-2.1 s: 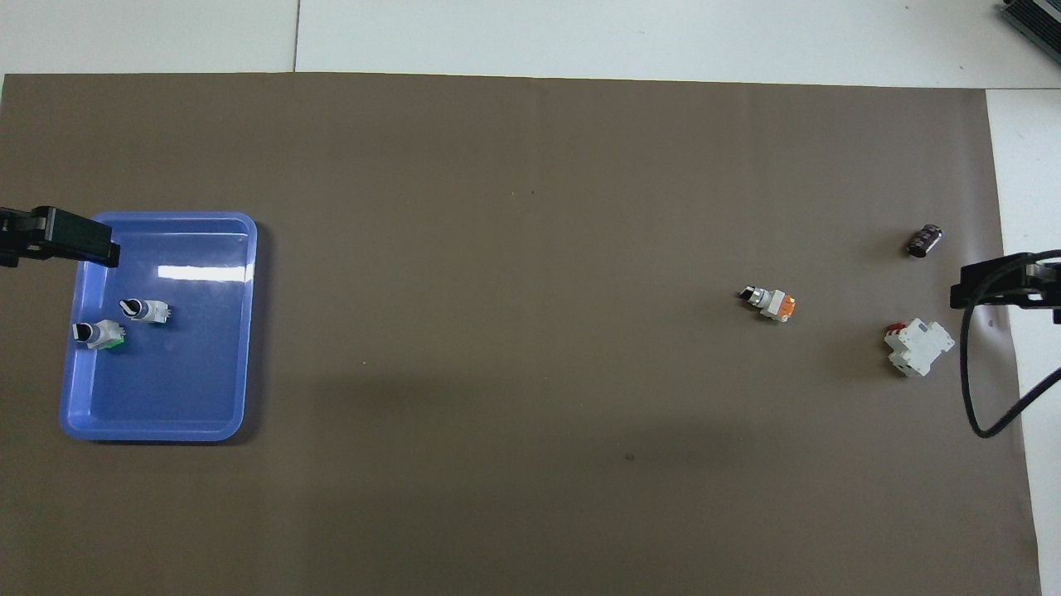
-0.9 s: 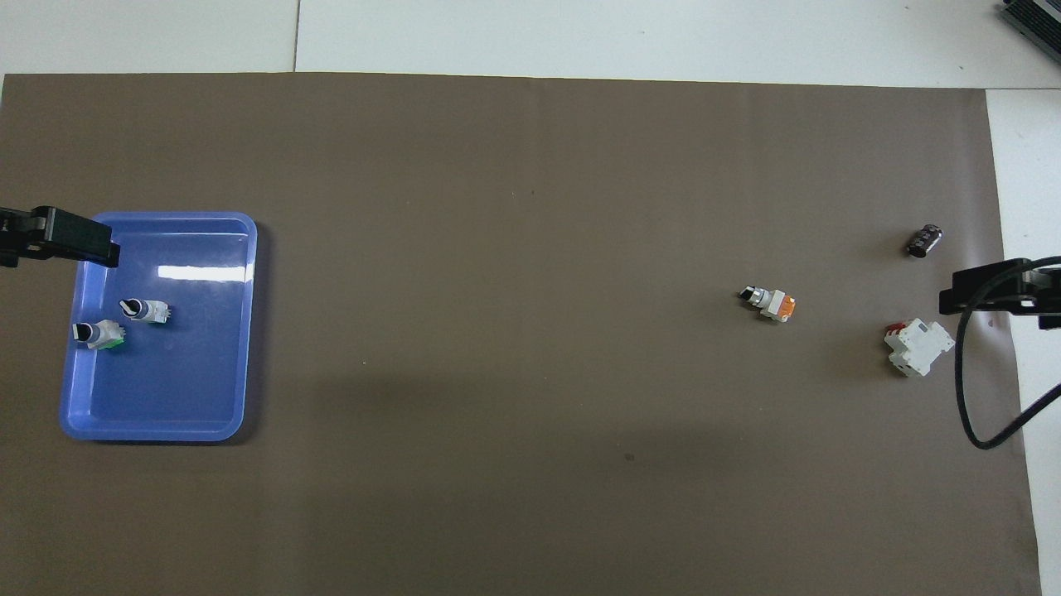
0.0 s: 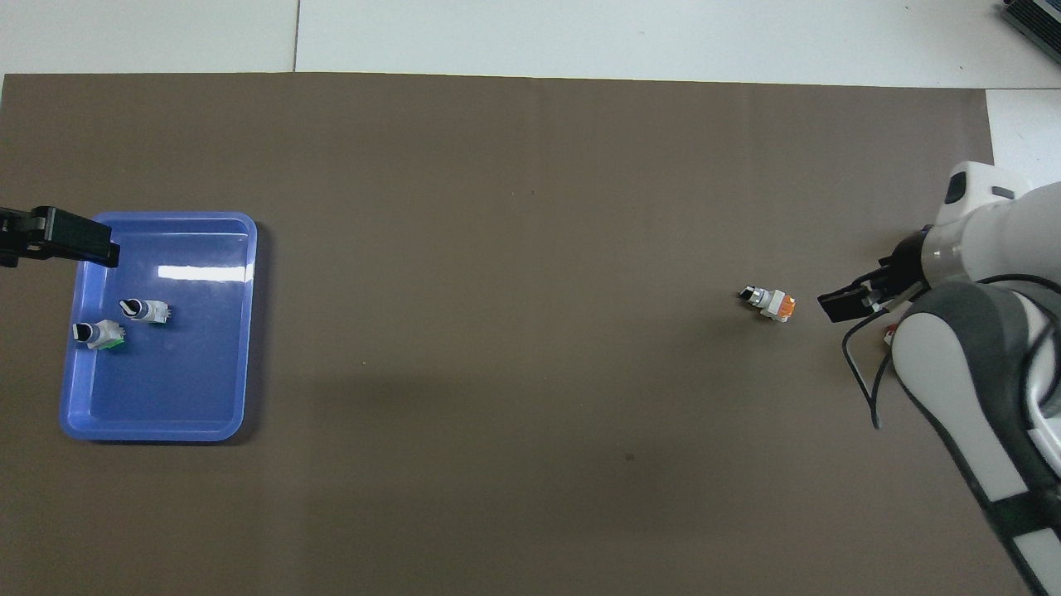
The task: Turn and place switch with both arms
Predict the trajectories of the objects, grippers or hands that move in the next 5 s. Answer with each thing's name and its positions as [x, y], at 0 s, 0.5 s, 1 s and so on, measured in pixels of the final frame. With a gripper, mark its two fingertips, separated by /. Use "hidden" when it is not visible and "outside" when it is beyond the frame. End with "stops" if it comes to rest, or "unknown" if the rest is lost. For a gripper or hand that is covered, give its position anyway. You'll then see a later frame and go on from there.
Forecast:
white and orange selector switch with black knob: [768, 303] [768, 303] [768, 303] [768, 302] [768, 300] [760, 296] [706, 283] [589, 255] [499, 255] [457, 263] [430, 271]
robot's left gripper: [107, 255]/[13, 256] [107, 255]/[13, 256] [107, 255]/[13, 256] [107, 255]/[13, 256] [107, 255]/[13, 256] [107, 255]/[13, 256] [107, 255]/[13, 256] [113, 257]/[19, 257] [133, 273]/[42, 272] [237, 234]/[163, 266] [332, 202]/[281, 267]
robot's right gripper: [851, 263]/[802, 302] [789, 273]/[758, 319] [785, 285]/[760, 327] [787, 286]/[768, 319] [781, 288]/[763, 320] [763, 297]/[755, 319] [672, 250]/[665, 277] [560, 240]/[553, 270] [492, 242]/[482, 273] [461, 250]/[449, 282] [436, 257]/[424, 289]

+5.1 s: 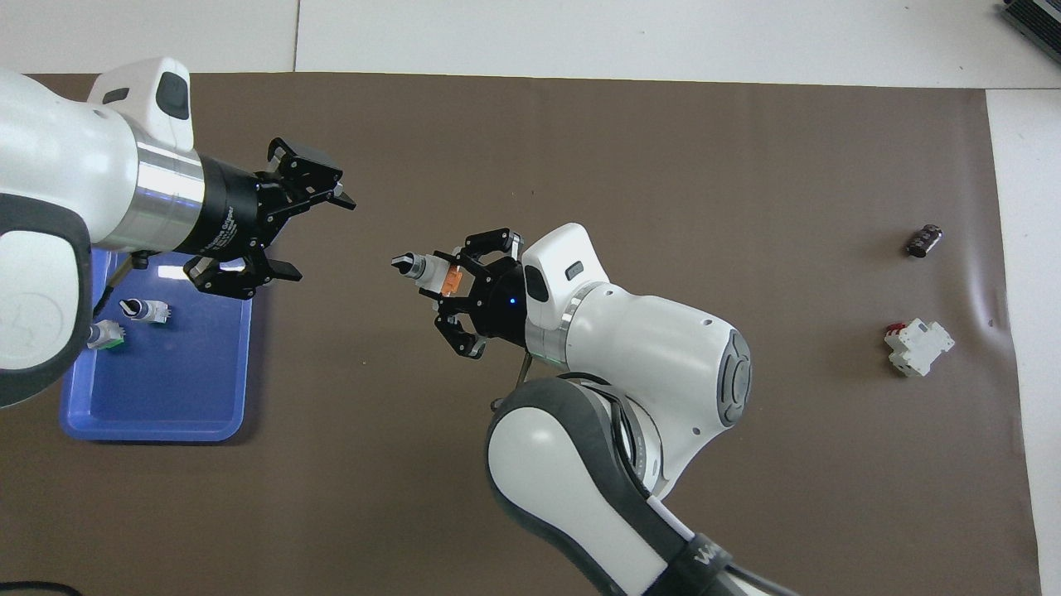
robot's left gripper: [341, 201]/[292, 267] [383, 201]/[360, 252] [392, 213]/[378, 249] [396, 222]/[385, 252] [395, 229]/[385, 255] [393, 248]/[381, 279] [385, 236]/[376, 268] [359, 242]/[354, 274] [363, 230]/[359, 269] [378, 227]/[374, 265] [395, 230]/[391, 268]

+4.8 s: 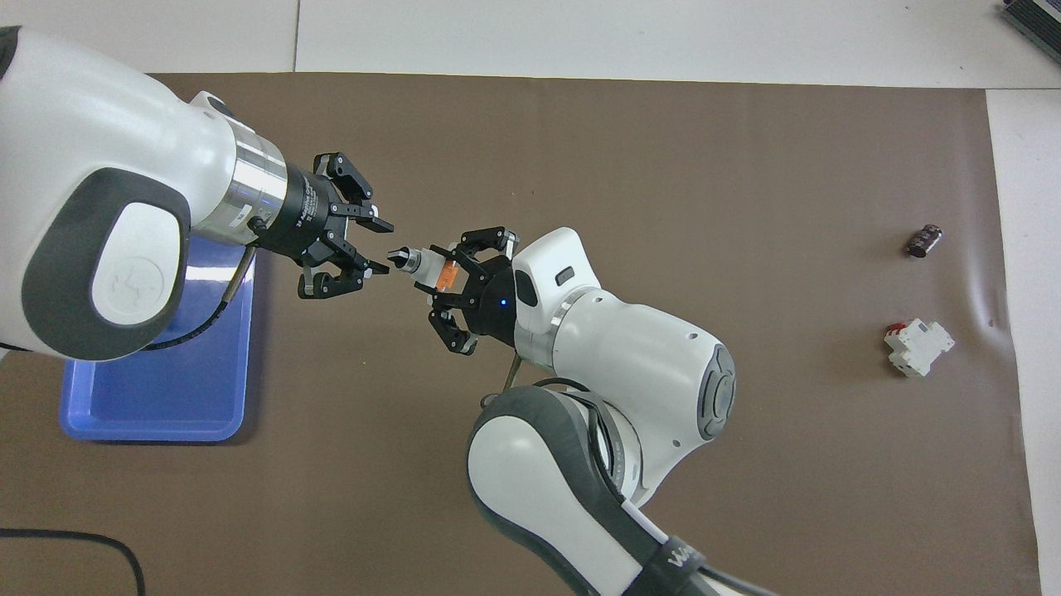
robot's left gripper: [385, 228]/[381, 266] [401, 237]/[398, 267] [399, 242]/[396, 262] [396, 244]/[394, 258] [396, 248]/[395, 256] [397, 246]/[396, 255] [402, 239]/[400, 247] stops

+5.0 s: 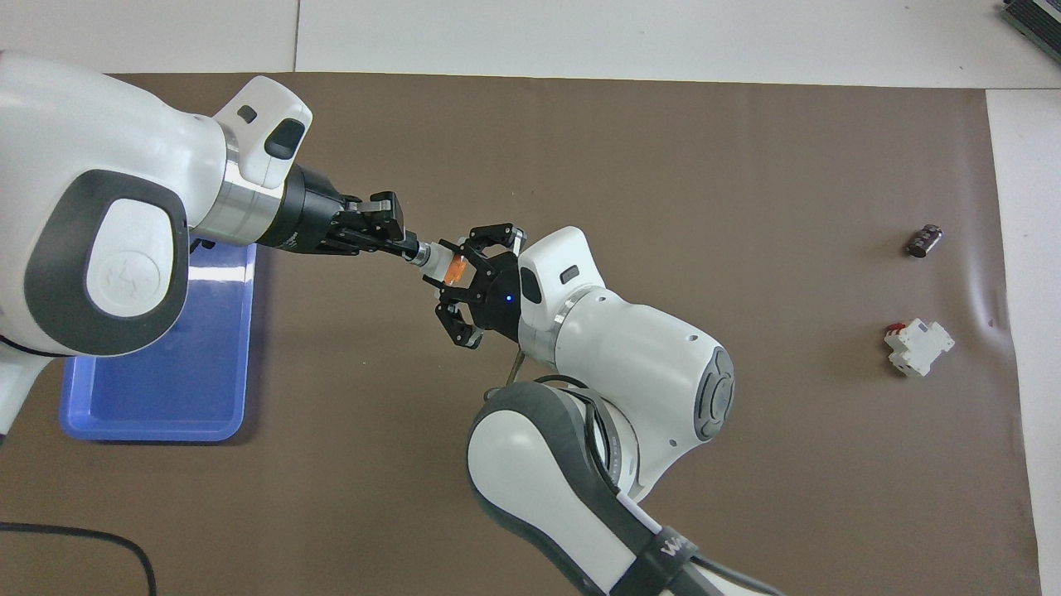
white and orange selector switch with black knob: [433, 260] [429, 265] [428, 268] [428, 268] [431, 276] [392, 271] [277, 267] [200, 298] [176, 296] [178, 290] [188, 293]
robot's left gripper: [409, 242]/[402, 244] [407, 247]/[401, 248] [406, 252]/[400, 252] [406, 252]/[400, 252] [412, 262]/[406, 261] [384, 254]/[378, 254] [257, 245]/[251, 246] [180, 281]/[173, 282] [152, 281]/[145, 281] [165, 283]/[159, 284] [170, 283]/[161, 284]
robot's right gripper: [441, 245]/[428, 275] [439, 249]/[426, 279] [438, 253]/[425, 283] [437, 253]/[424, 283] [447, 239]/[418, 302] [452, 234]/[420, 303] [528, 179]/[495, 247] [652, 116]/[606, 180] [696, 106]/[636, 149] [753, 96]/[699, 146] [830, 131]/[767, 180]

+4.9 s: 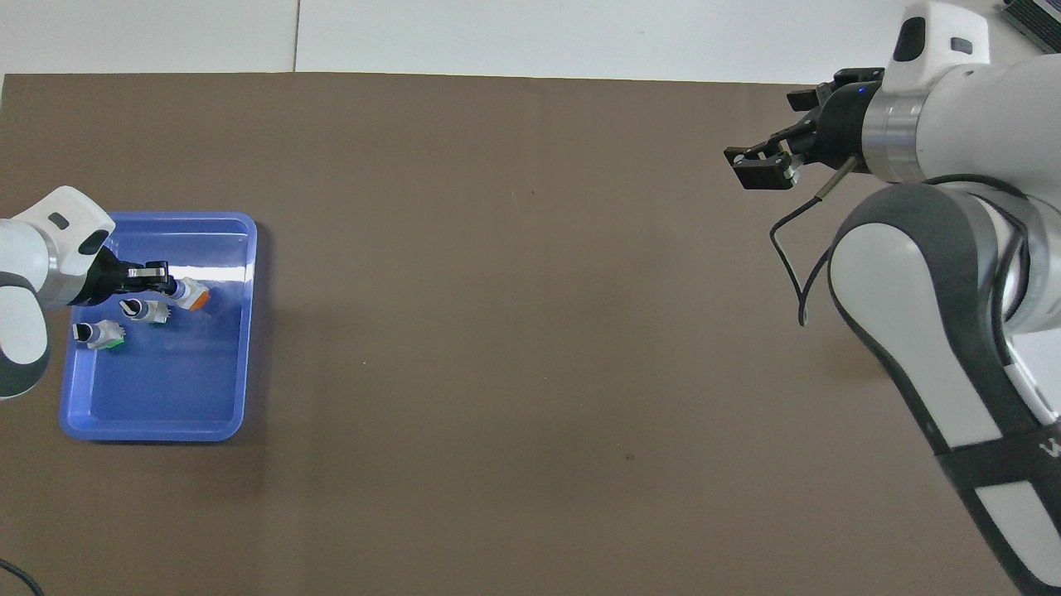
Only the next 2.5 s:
robot's left gripper: [169, 283]/[162, 284] [180, 273]/[140, 278] [153, 255]/[106, 255] [160, 255]/[102, 254] [117, 283]/[36, 282] [104, 271]/[2, 271]
robot's right gripper: [817, 124]/[754, 173] [916, 161]/[841, 194] outside/[977, 259] outside/[1051, 292] outside/[1012, 290] outside/[990, 310]

